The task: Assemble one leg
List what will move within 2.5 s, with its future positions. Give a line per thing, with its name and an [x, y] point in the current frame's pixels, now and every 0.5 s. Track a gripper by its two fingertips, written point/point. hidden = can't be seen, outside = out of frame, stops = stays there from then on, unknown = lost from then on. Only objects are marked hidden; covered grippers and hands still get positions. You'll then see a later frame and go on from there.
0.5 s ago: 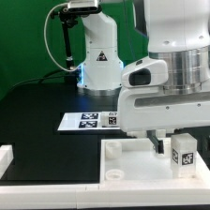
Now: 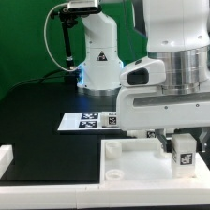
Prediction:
gripper: [171, 152]/[197, 150] [177, 149]/[193, 152] [183, 148]/[189, 155] [186, 148]/[186, 155] [188, 141]/[188, 156] [191, 125]/[195, 138]

